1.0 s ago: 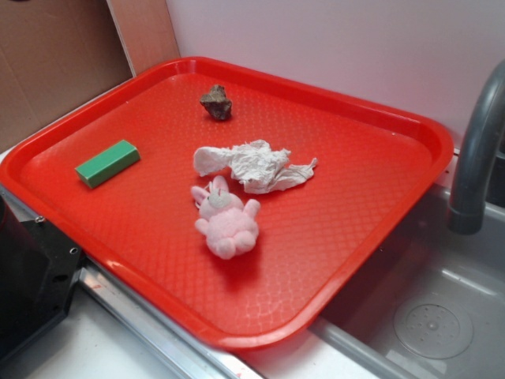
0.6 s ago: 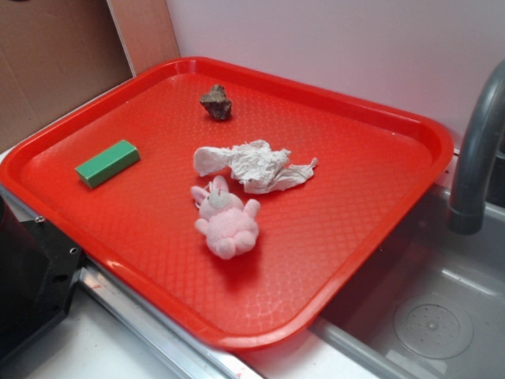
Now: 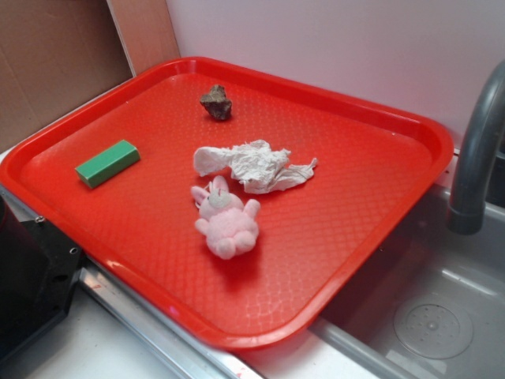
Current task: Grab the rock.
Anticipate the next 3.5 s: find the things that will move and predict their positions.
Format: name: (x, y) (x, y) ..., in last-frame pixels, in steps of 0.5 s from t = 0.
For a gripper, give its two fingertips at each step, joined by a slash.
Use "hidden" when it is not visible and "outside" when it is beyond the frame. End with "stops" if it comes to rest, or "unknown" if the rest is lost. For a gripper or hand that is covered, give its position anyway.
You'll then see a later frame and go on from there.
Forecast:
brown rock: (217, 103) (217, 103) (217, 103) (217, 103) (219, 102) (223, 103) (206, 77) (171, 46)
robot gripper: outside (99, 26)/(164, 21) (137, 58)/(201, 47) (168, 87)/(228, 77) (190, 103)/(249, 97) (195, 106)/(245, 100) (180, 72)/(229, 79) (151, 35)/(194, 50)

